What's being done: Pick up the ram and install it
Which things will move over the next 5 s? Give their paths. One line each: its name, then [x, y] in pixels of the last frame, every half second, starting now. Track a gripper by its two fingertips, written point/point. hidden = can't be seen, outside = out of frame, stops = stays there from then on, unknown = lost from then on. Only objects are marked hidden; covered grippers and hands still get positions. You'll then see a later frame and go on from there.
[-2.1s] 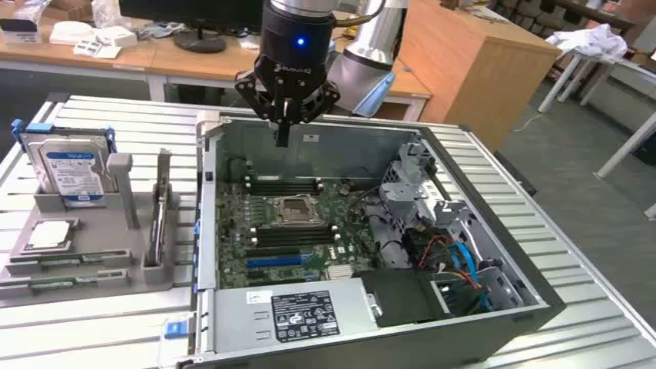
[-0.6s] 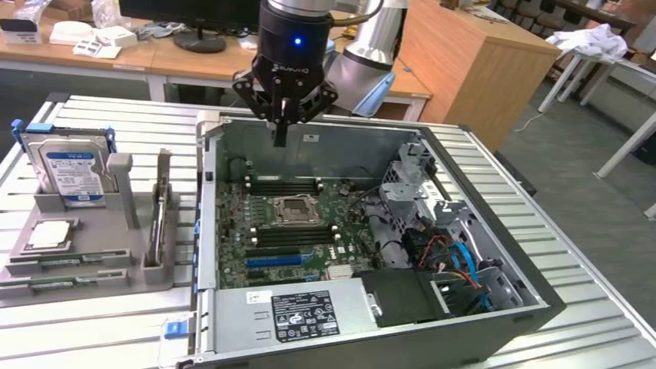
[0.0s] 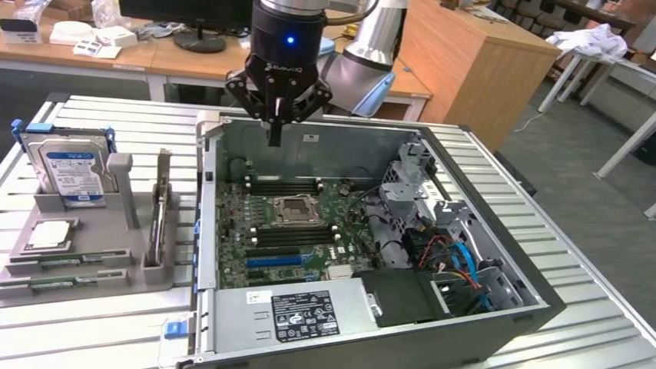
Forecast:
gripper: [273, 142]/[272, 142] [266, 142]/[266, 142] [259, 141]/[258, 141] [253, 141]/[252, 141] [246, 141]/[245, 141] [239, 141]/[239, 141] [232, 140]/[232, 140] [226, 140]/[225, 140] [219, 140]/[218, 140] [211, 140]/[211, 139] [203, 139]/[202, 139]

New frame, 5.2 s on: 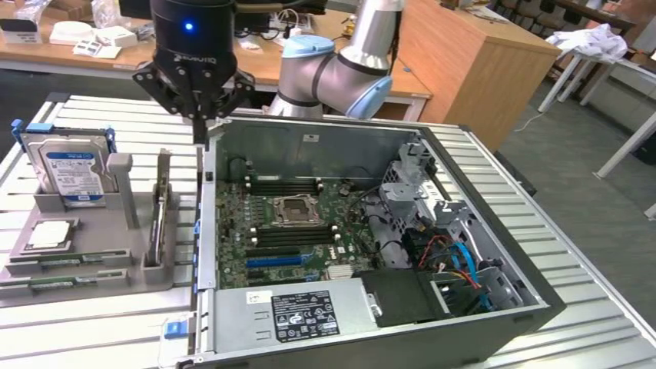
gripper: [200, 139]/[199, 139] [192, 139]/[192, 139] [184, 139]/[184, 138] [176, 138]/[176, 138] [168, 138]/[167, 138] [159, 137]/[158, 137] [149, 137]/[148, 137] [140, 137]/[140, 137] [131, 136]/[131, 136] [123, 136]/[122, 136] [114, 136]/[114, 136]

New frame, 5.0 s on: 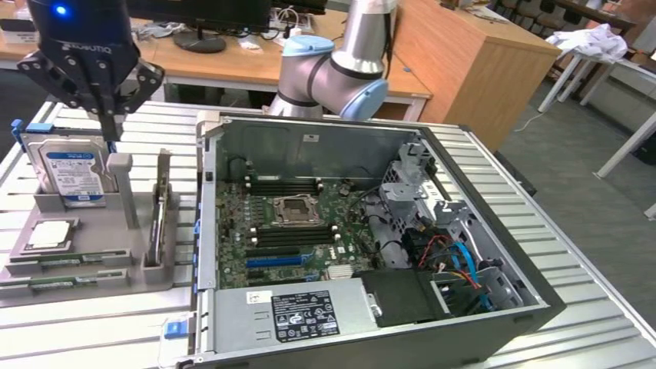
gripper: [114, 136]/[114, 136] [105, 136]/[105, 136] [96, 135]/[96, 135] [87, 135]/[87, 135] [79, 135]/[78, 135] [70, 135]/[69, 135] [63, 135]/[62, 135] [63, 135]/[62, 135] [62, 135]/[62, 135] [61, 137]/[61, 137] [59, 141]/[58, 141]

